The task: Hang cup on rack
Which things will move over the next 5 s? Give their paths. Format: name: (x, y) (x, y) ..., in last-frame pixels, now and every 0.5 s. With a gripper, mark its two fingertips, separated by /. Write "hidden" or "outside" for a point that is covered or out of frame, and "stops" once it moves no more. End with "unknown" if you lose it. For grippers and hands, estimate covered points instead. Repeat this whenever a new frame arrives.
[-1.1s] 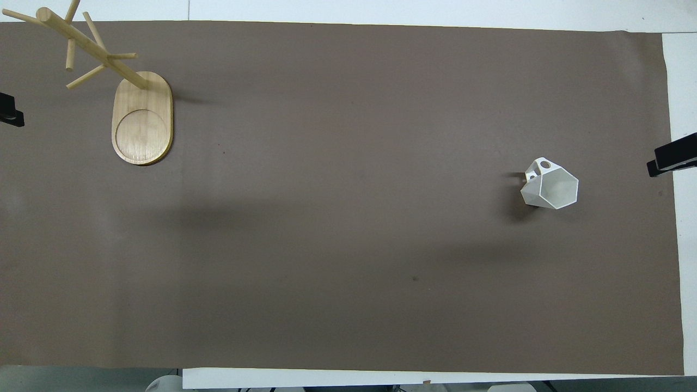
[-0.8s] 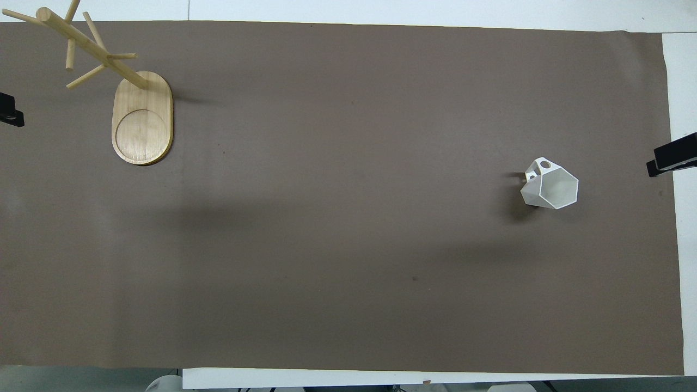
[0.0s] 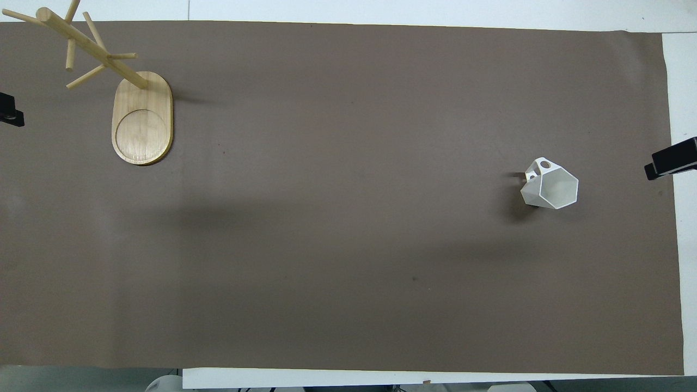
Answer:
white hexagonal cup: (550, 185) (550, 185) (550, 185) (550, 185) (549, 185) (547, 187) (544, 190) (533, 185) (469, 144) (374, 131) (332, 131)
robot's left gripper: (13, 119)/outside (13, 119)/outside (13, 119)/outside (13, 119)/outside (13, 119)/outside (13, 119)/outside (13, 119)/outside (13, 119)/outside (17, 119)/outside (166, 106)/(110, 120) (310, 131)/(263, 150)
robot's right gripper: outside/(652, 172) outside/(693, 173) (651, 135)/(652, 174) (599, 158)/(604, 197) (553, 166)/(560, 204) (533, 173)/(541, 211) (524, 182)/(533, 219) (512, 178)/(519, 209) (439, 137)/(445, 172) (349, 127)/(349, 162) (321, 126)/(318, 161)

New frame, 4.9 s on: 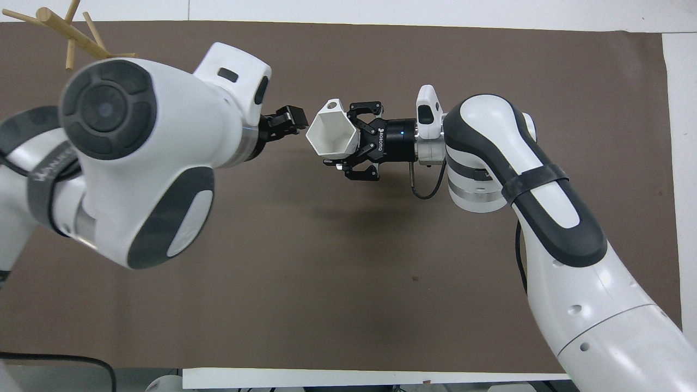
white hexagonal cup: (332, 131) (330, 132) (329, 130) (319, 121) (273, 80) (215, 69) (175, 69) (152, 71) (144, 75) (136, 73) (137, 71)
robot's left gripper: (290, 126)/(241, 145) (325, 143)/(290, 158) (311, 145)/(308, 147) (300, 134)/(298, 135) (257, 93)/(255, 94) (202, 85)/(201, 87) (162, 86)/(161, 88) (139, 90)/(139, 91) (132, 93)/(131, 95) (127, 89)/(122, 104) (163, 114)/(138, 143)
robot's right gripper: (326, 125)/(323, 160) (320, 126)/(317, 161) (320, 125)/(316, 160) (326, 117)/(321, 160) (357, 105)/(353, 150) (511, 128)/(514, 171) (631, 130)/(615, 171) outside/(661, 171) outside/(678, 179) outside/(667, 181) outside/(665, 181)

